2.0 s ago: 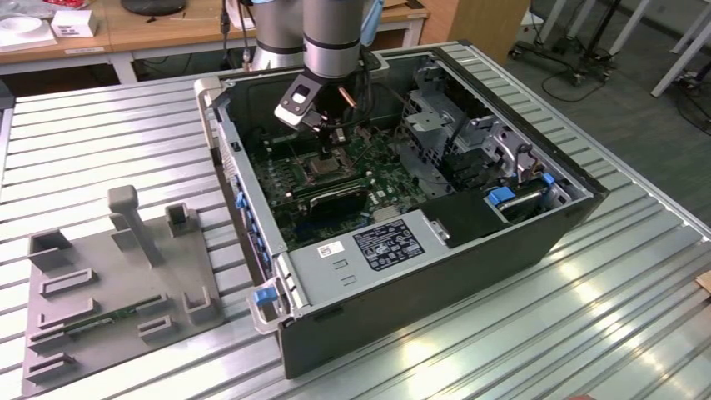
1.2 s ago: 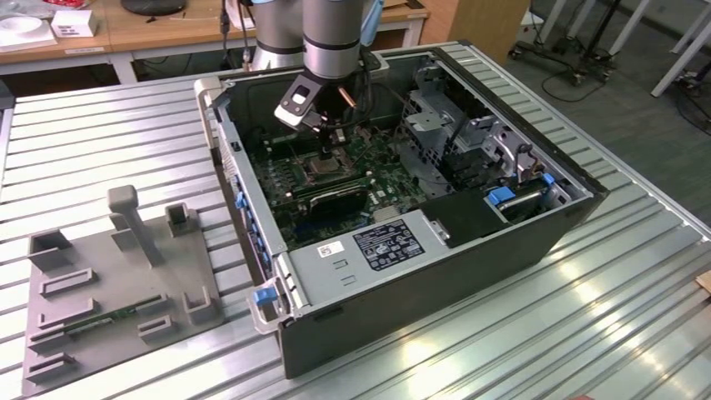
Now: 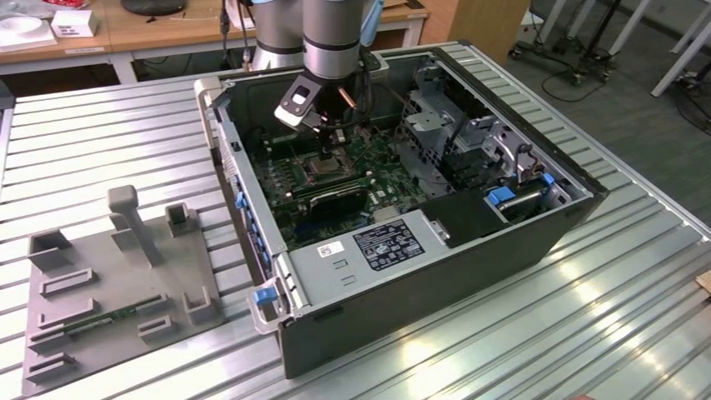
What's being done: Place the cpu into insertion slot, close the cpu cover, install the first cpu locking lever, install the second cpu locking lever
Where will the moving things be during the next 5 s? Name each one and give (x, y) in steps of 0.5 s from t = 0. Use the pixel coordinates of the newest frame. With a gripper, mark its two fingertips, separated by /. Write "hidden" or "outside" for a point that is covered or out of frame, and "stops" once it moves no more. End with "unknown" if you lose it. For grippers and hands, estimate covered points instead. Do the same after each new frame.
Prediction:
gripper: (328, 161)/(328, 161) (328, 161)/(328, 161) (328, 161)/(328, 160) (328, 160)/(328, 160) (328, 160)/(328, 160) (328, 159)/(328, 159) (328, 156)/(328, 156) (328, 152)/(328, 152) (329, 147)/(329, 147) (329, 143)/(329, 143) (329, 141)/(329, 141)

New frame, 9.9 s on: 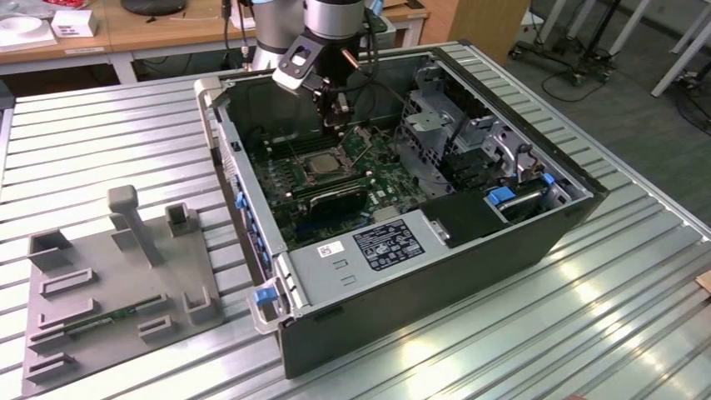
gripper: (329, 138)/(329, 137) (330, 138)/(330, 137) (332, 137)/(332, 137) (338, 136)/(338, 135) (344, 134)/(344, 134) (351, 132)/(351, 132) (358, 131)/(357, 131) (364, 129)/(364, 129) (369, 128)/(369, 128) (373, 127)/(373, 127) (377, 127)/(377, 126)

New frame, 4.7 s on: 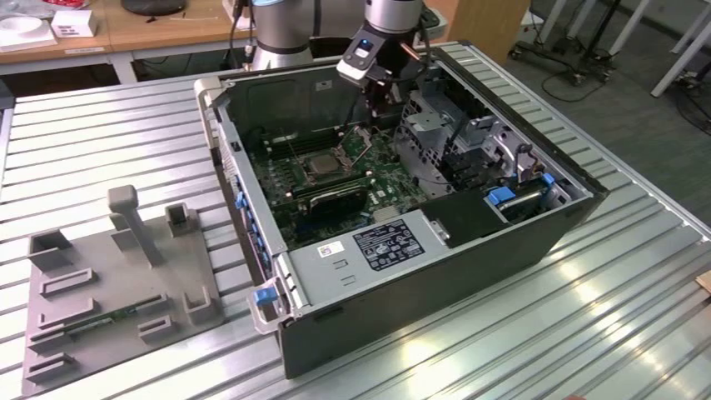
metal CPU socket cover: (354, 147) (354, 147) (354, 147) (354, 147) (354, 147) (354, 147) (352, 145) (348, 146) (341, 151) (334, 156) (326, 161)
gripper: (375, 127)/(375, 127) (377, 127)/(377, 127) (377, 130)/(377, 130) (377, 130)/(377, 130) (376, 133)/(376, 133) (376, 135)/(376, 134) (374, 135)/(374, 135) (365, 138)/(365, 137) (355, 140)/(355, 140) (350, 142)/(349, 142) (349, 142)/(349, 142)

